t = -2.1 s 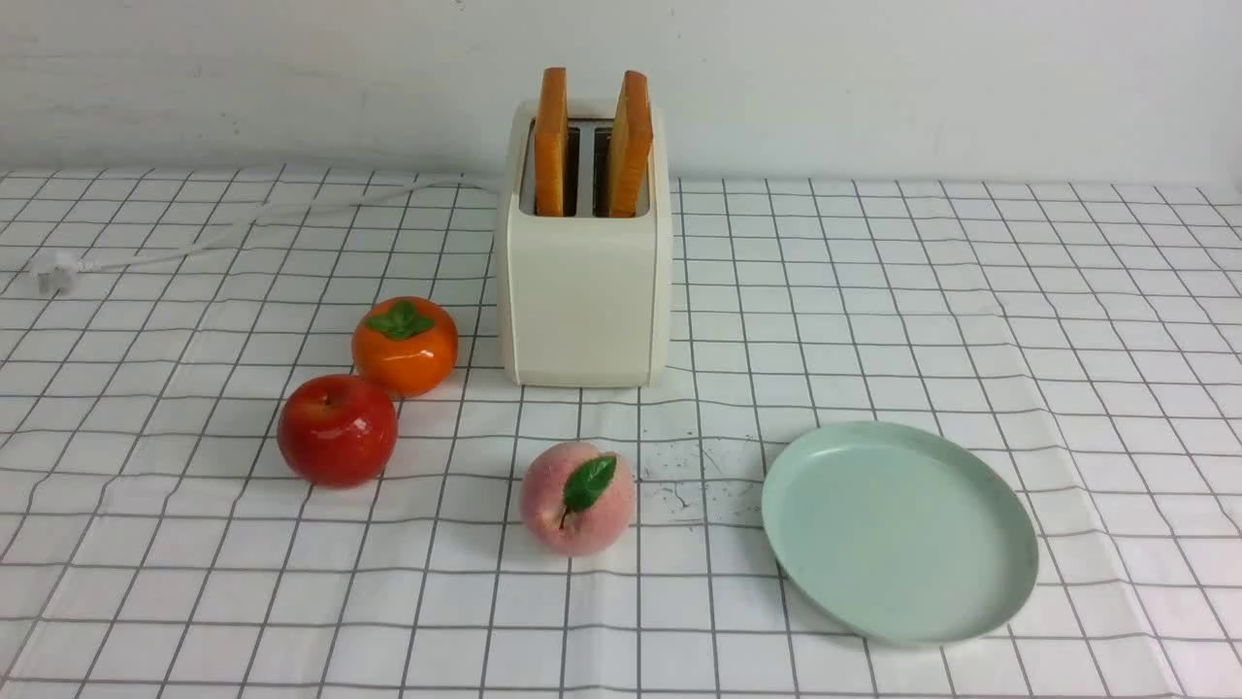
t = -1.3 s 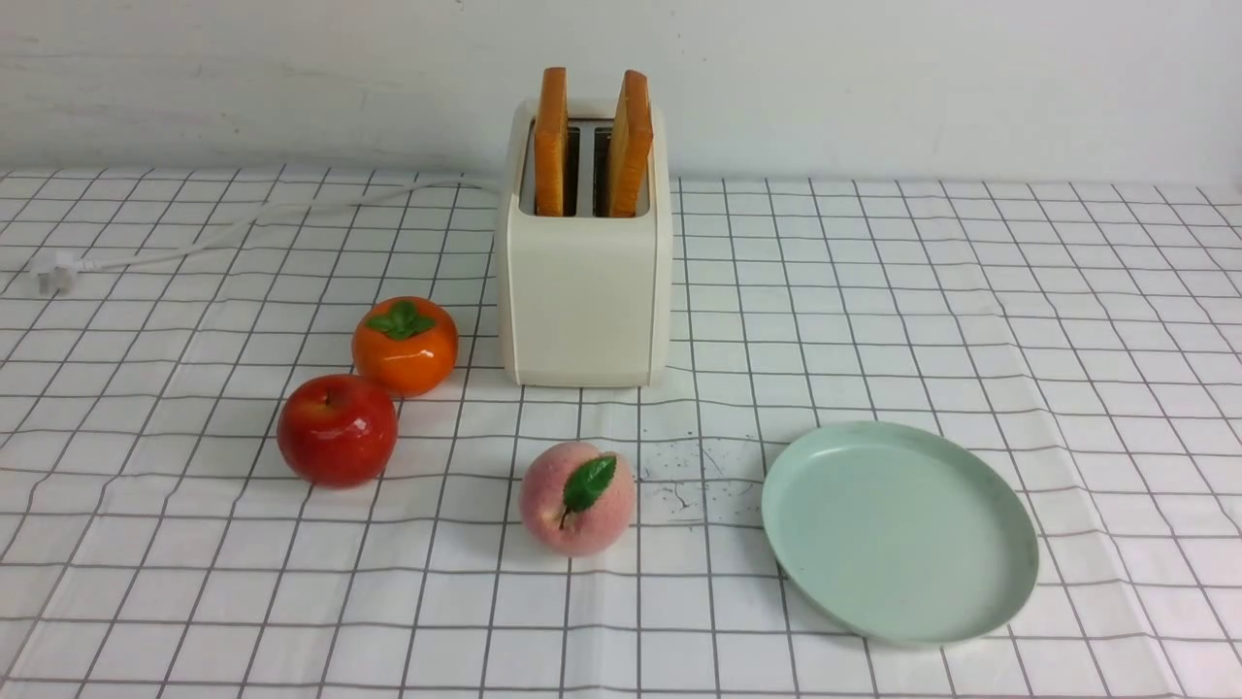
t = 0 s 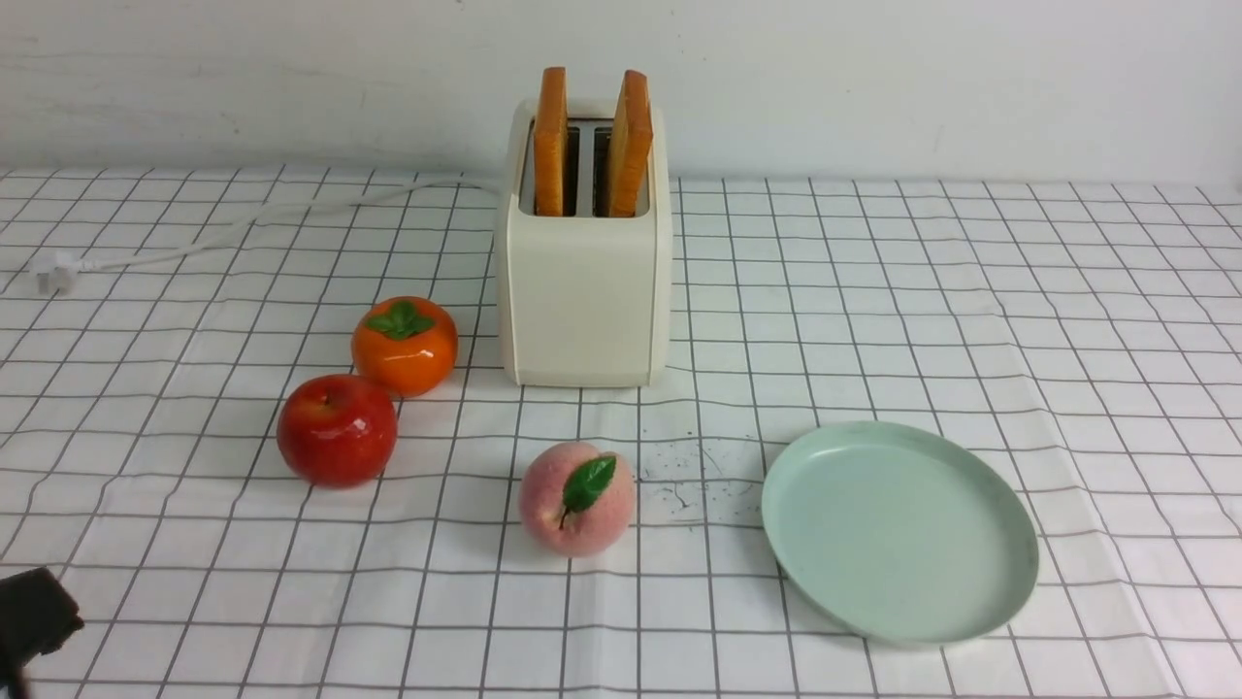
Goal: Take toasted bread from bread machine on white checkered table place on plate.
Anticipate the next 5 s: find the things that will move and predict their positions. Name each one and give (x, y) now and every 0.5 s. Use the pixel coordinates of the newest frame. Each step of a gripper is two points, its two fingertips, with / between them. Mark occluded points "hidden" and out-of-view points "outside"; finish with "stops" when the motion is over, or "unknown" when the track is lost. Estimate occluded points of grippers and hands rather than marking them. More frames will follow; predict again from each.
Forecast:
toast slice: (551, 153) (551, 153) (551, 153) (551, 153) (547, 114) (703, 197) (913, 407) (961, 496) (933, 522) (890, 531) (875, 530)
robot's left gripper: (47, 600)/(47, 600) (324, 337)/(324, 337) (493, 116)/(530, 116) (532, 128)/(588, 125) (547, 115)/(563, 115) outside (939, 430)/(959, 433) (939, 445)/(956, 447) (902, 482)/(948, 493) (884, 260)/(981, 291) (860, 156)/(860, 156)

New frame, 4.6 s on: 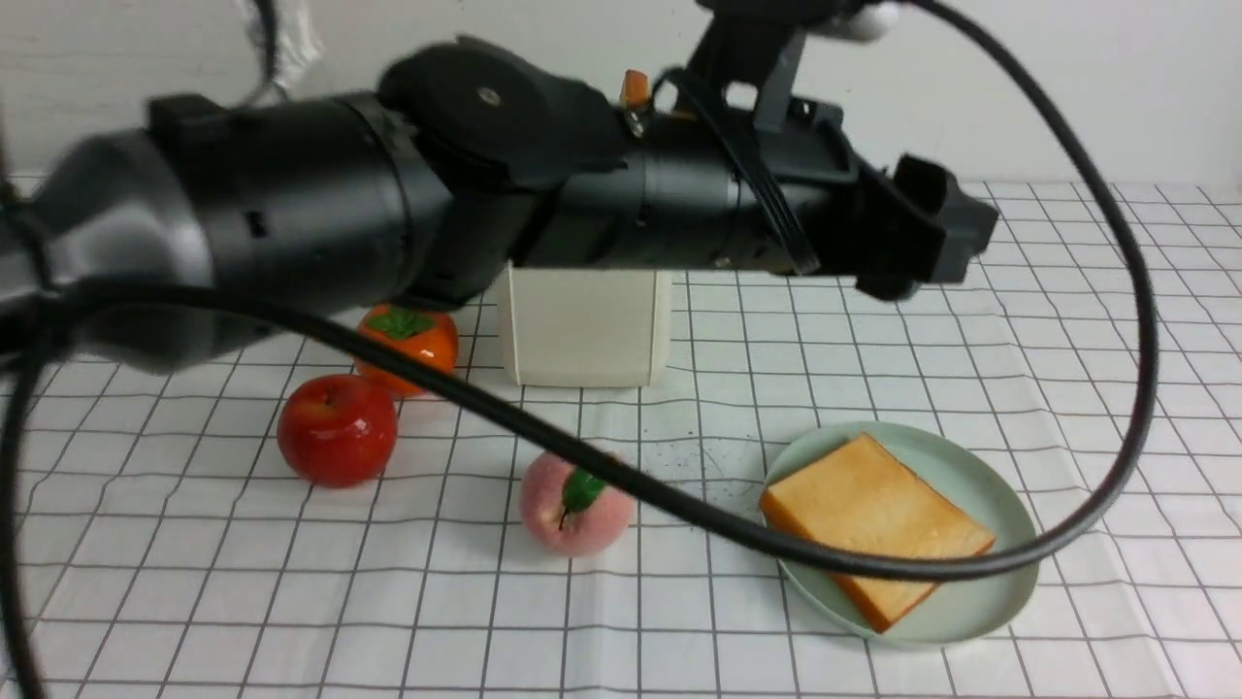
toast slice: (629, 155) (629, 155) (629, 155) (629, 155) (628, 155) (628, 155) (627, 155) (737, 103) (934, 74) (959, 405) (875, 468)
robot's left gripper: (894, 196)/(984, 226) (776, 211)/(776, 211) (295, 361)/(295, 361) (136, 421)/(136, 421) (81, 444)/(81, 444) (77, 450)/(77, 450) (76, 451)/(76, 451) (87, 436)/(87, 436) (112, 400)/(112, 400) (117, 399)/(117, 399) (123, 401)/(123, 401)
robot's right gripper: outside outside outside outside (756, 224)/(761, 224) (606, 106)/(671, 112) (613, 122)/(652, 124) (641, 34)/(653, 36) outside (1049, 369)/(1062, 370) (888, 393)/(896, 396)

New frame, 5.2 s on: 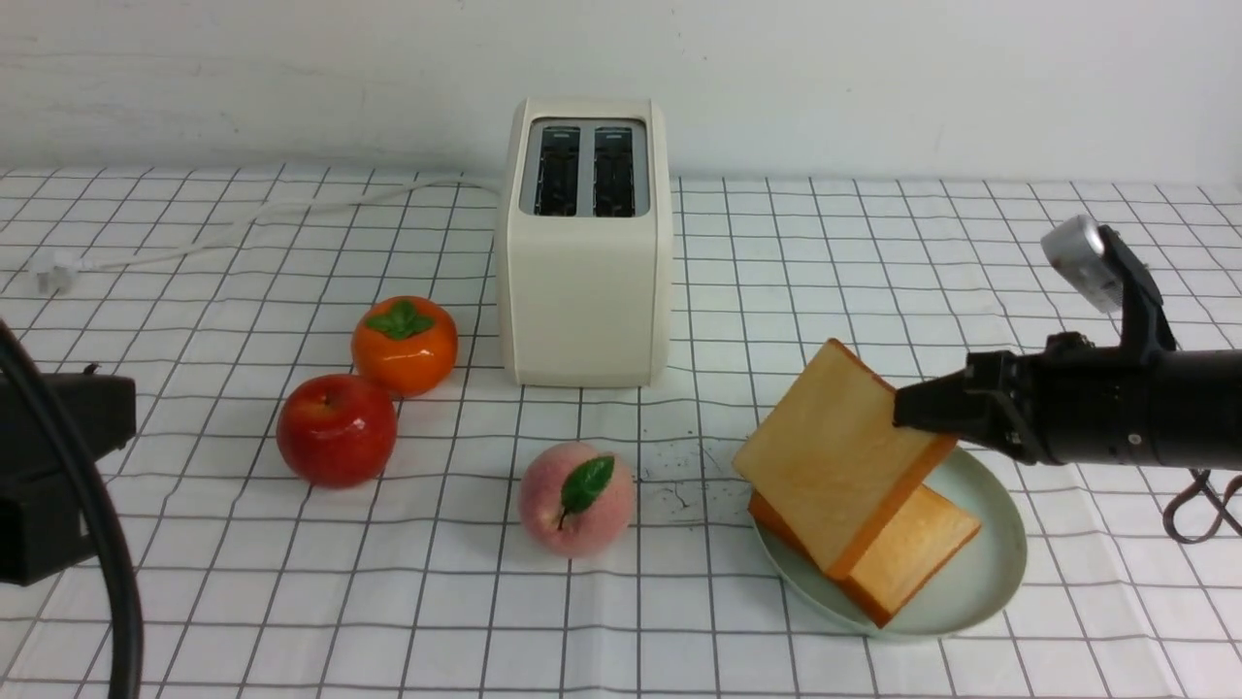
toast slice: (846, 458) (860, 466) (873, 503) stops
robot's left gripper: (122, 402)/(122, 402) (129, 419)/(129, 419) (161, 345)/(162, 345) outside outside outside outside outside outside stops
robot's right gripper: (893, 407)/(900, 411) (907, 424)/(926, 431) (1017, 393)/(1060, 403) outside outside outside outside outside outside outside outside

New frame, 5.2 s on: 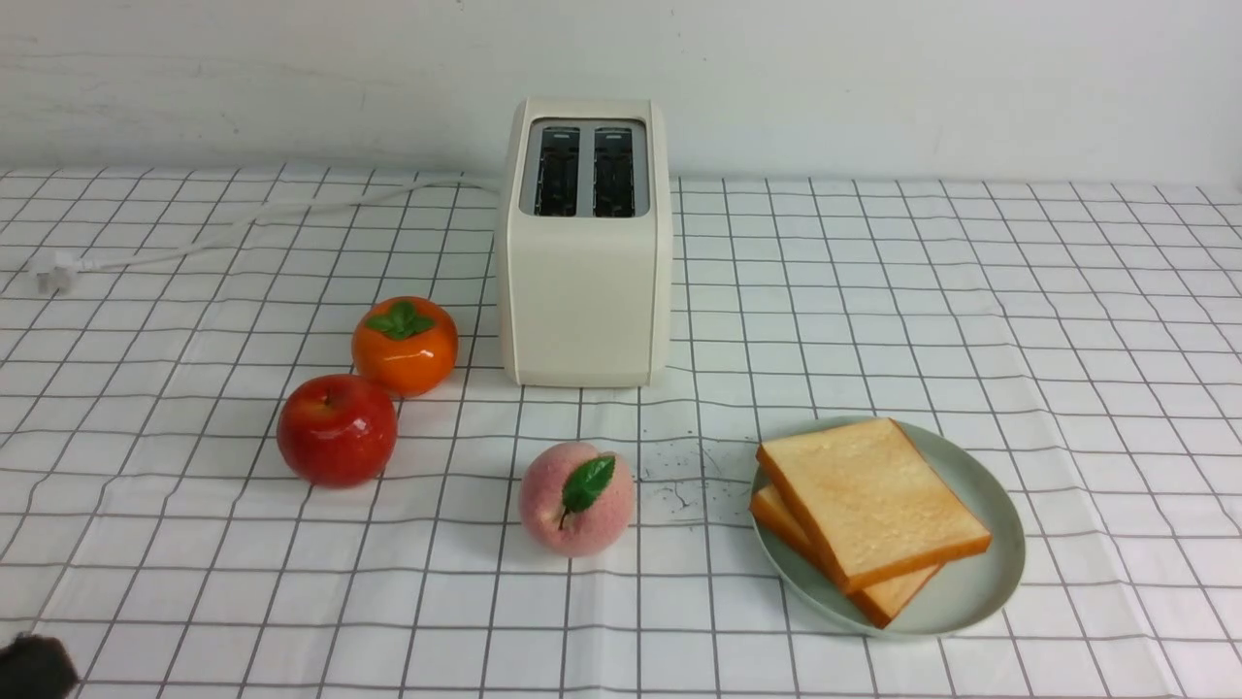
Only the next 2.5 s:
robot's left gripper: (44, 665)/(47, 666) outside outside stops

